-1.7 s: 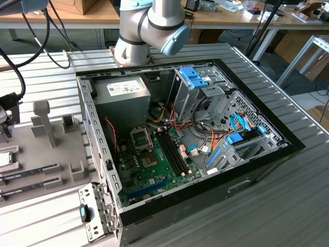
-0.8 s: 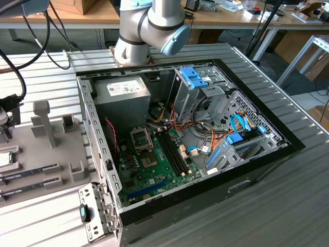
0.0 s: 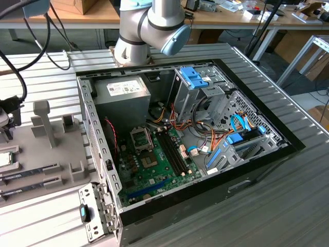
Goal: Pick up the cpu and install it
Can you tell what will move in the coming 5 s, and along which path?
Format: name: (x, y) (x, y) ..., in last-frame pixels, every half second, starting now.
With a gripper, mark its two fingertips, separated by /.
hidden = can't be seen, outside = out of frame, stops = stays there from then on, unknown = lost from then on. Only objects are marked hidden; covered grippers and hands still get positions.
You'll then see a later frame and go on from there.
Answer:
gripper: (9, 137)/outside (10, 138)/outside (11, 140)/outside (12, 141)/outside (12, 142)/outside (13, 143)/outside (14, 145)/outside (14, 147)/outside (16, 150)/outside (17, 152)/outside (18, 154)/outside

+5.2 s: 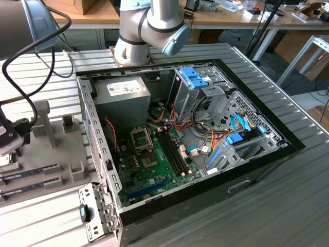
gripper: (19, 154)/outside (19, 155)/outside (20, 157)/outside (19, 157)/outside (19, 157)/outside (18, 158)/outside (18, 158)/outside (14, 159)/outside stops

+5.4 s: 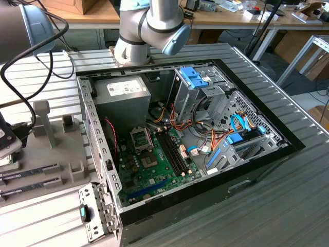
silver and green CPU chip: (4, 160) (4, 160) (4, 160) (4, 160) (3, 159) (3, 158) (2, 156) (1, 155) (1, 153) (1, 151) (0, 150)
gripper: (15, 158)/outside (15, 158)/outside (13, 158)/outside (13, 158)/outside (13, 158)/outside (12, 157)/outside (11, 155)/outside (10, 153)/outside (9, 152)/outside (8, 150)/outside (7, 149)/outside

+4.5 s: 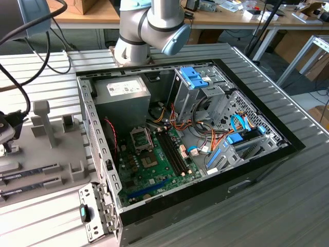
gripper: (8, 150)/outside (7, 149)/outside (6, 148)/outside (5, 147)/outside (4, 145)/outside (3, 144)/outside (2, 142)/outside (1, 140)/outside outside outside outside

